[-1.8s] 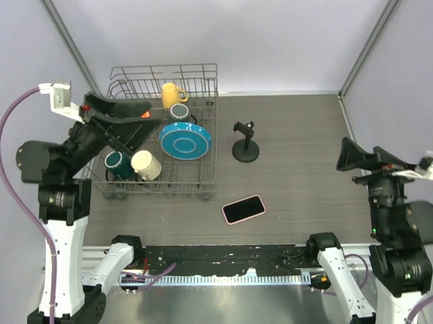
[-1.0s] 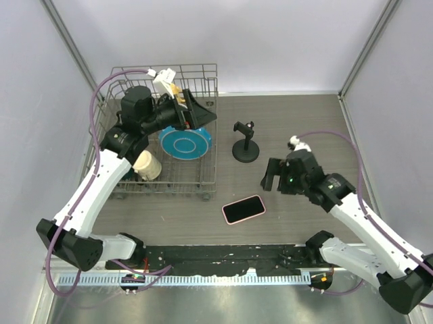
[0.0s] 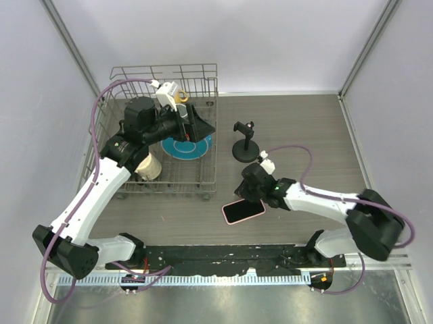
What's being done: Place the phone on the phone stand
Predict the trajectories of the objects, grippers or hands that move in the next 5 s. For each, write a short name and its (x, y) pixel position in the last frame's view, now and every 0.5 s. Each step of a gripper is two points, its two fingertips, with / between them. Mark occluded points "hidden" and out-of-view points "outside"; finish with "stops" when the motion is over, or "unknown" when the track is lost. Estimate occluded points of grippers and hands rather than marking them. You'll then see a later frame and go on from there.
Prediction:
phone with pink case: (244, 209) (244, 212) (251, 213) (263, 213) (264, 212) (260, 214) (256, 216) (255, 217) (251, 203) (248, 188) (246, 187)
robot's left gripper: (196, 126)/(214, 128) (196, 125)/(214, 128) (194, 125)/(212, 127) (204, 131)/(222, 134) (214, 144)/(232, 149) (208, 143)/(227, 150) (207, 142)/(226, 149) (207, 142)/(225, 149) (210, 145)/(228, 152) (234, 174)/(247, 180) (242, 182)/(247, 185)
robot's right gripper: (236, 192)/(238, 193) (222, 200)/(224, 201) (233, 219)/(236, 219) (252, 211)/(275, 213) (265, 195)/(285, 202) (251, 207)/(270, 210) (245, 218)/(267, 213) (245, 219)/(264, 214) (244, 208)/(262, 203) (239, 192)/(256, 183) (239, 194)/(255, 183)

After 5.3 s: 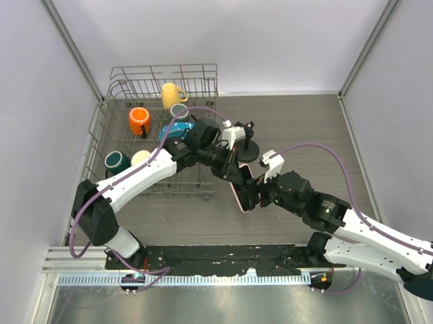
phone with pink case: (246, 188) (219, 160) (215, 150) (221, 155) (237, 177) (252, 203) (250, 216) (247, 225) (244, 220) (246, 223) (254, 211)
robot's left gripper: (242, 182)/(243, 183) (210, 153)/(213, 154) (208, 149)/(209, 149) (211, 153)/(212, 153) (199, 160)/(208, 167) (201, 165)/(215, 180) (240, 214)/(242, 233) (247, 229)/(248, 231) (244, 223)/(244, 226) (245, 230)/(245, 232) (241, 200)/(250, 219)
robot's right gripper: (238, 194)/(255, 183) (234, 197)/(252, 194) (221, 182)/(226, 178) (232, 159)/(232, 157) (239, 163)/(240, 162) (256, 197)/(257, 195) (257, 217)/(258, 215) (252, 221)/(254, 210) (249, 212)/(251, 203) (249, 218)/(249, 212) (253, 202)/(254, 200)

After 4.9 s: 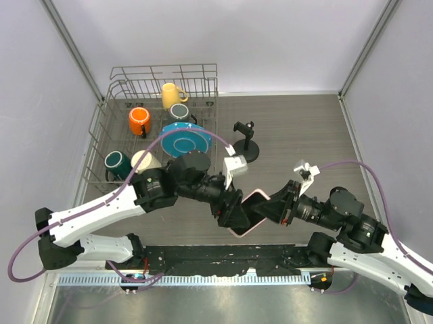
phone with pink case: (248, 213) (291, 192) (302, 191) (304, 192) (304, 192) (303, 192) (301, 192) (299, 193) (297, 194) (294, 195) (287, 197)
black phone stand: (246, 142) (246, 142) (246, 142) (246, 142) (246, 142) (245, 146) (240, 167) (241, 186) (242, 190) stops
robot's left gripper: (243, 205)/(250, 223) (228, 154)/(245, 161) (245, 140)/(255, 146) (246, 134)/(254, 138) (248, 135)/(253, 138) (249, 136)/(252, 138) (250, 158)/(252, 160) (248, 186)/(250, 188) (236, 184)/(254, 202) (218, 166)/(233, 176) (224, 174)/(231, 180)
robot's right gripper: (251, 204)/(252, 202) (293, 186)/(296, 186) (306, 185)/(308, 185) (307, 186)/(310, 186) (307, 186)/(310, 186) (306, 186)/(309, 186) (305, 186)/(307, 186) (304, 187)/(306, 187) (298, 188)/(301, 188) (298, 190)/(300, 189) (290, 191)/(293, 190)

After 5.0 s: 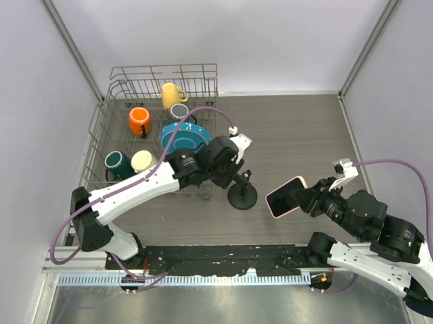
phone with pink case: (287, 197) (284, 197) (282, 197) (277, 193) (263, 189) (252, 196) (241, 204) (238, 200) (238, 197) stops
black phone stand: (242, 190) (242, 190) (242, 190) (244, 191) (246, 191) (248, 192) (250, 193) stops
robot's left gripper: (224, 174)/(232, 180) (229, 175)/(235, 180) (230, 175)/(234, 179) (234, 176)/(235, 177) (237, 176)/(237, 176) (237, 177)/(238, 178) (241, 181)/(241, 181) stops
robot's right gripper: (290, 190)/(293, 190) (287, 191)/(290, 190) (285, 190)/(287, 189) (278, 187)/(281, 186) (262, 184)/(265, 182) (254, 197)/(255, 194) (235, 204)/(234, 200) (230, 198)/(229, 194) (232, 197)/(232, 193) stops

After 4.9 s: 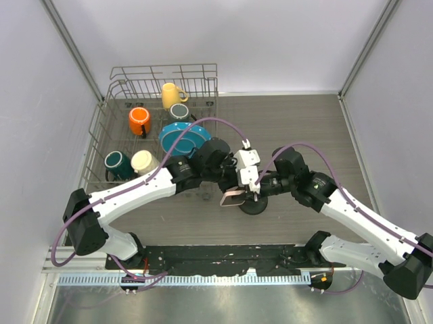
phone with pink case: (237, 197) (239, 192) (242, 194) (238, 186) (236, 180) (232, 177) (233, 176) (235, 176) (246, 172) (247, 173) (250, 177)
black phone stand: (252, 195) (252, 196) (253, 198) (246, 192) (239, 187) (234, 185) (236, 184) (239, 183) (249, 180) (250, 181) (252, 185)
robot's left gripper: (242, 184)/(243, 184) (243, 181)/(243, 182) (243, 180)/(243, 181) (235, 171)/(235, 171) (228, 164)/(229, 165) (223, 163)/(224, 164) (223, 165)/(223, 165) (215, 161)/(224, 168) (185, 145)/(205, 154) (185, 147)/(205, 156) (210, 159)/(226, 173)
robot's right gripper: (233, 196)/(232, 193) (236, 191)/(236, 187) (240, 190)/(240, 186) (241, 182)/(243, 179) (245, 179)/(248, 178) (238, 175)/(242, 174) (237, 175)/(241, 173) (237, 177)/(241, 176) (247, 170)/(251, 169) (250, 177)/(263, 174) (258, 183)/(274, 179)

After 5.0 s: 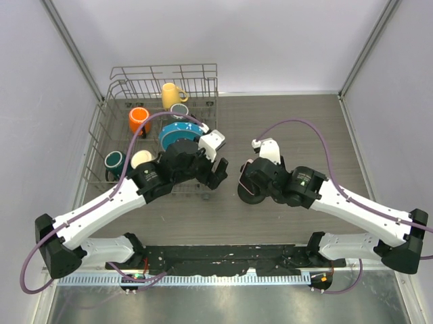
phone with pink case: (250, 178) (250, 178) (250, 178) (251, 177) (296, 161) hidden hidden hidden (363, 171) (367, 171) (368, 170)
black phone stand: (252, 185) (252, 185) (252, 185) (254, 186) (301, 173) (325, 179) (346, 186) (351, 190) (353, 190) (357, 189) (358, 189)
robot's left gripper: (211, 160)/(227, 174) (221, 168)/(234, 184) (221, 168)/(233, 184) (221, 168)/(233, 184) (221, 168)/(233, 184) (221, 168)/(234, 184) (222, 170)/(234, 185) stops
robot's right gripper: (258, 183)/(274, 179) (257, 181)/(274, 175) (252, 175)/(264, 171) (256, 175)/(258, 174) (295, 159)/(299, 159) (340, 169)/(344, 171) (356, 173)/(359, 176) (358, 167)/(361, 170) (371, 167)/(373, 171) (376, 167)/(377, 171) (376, 166)/(377, 169)

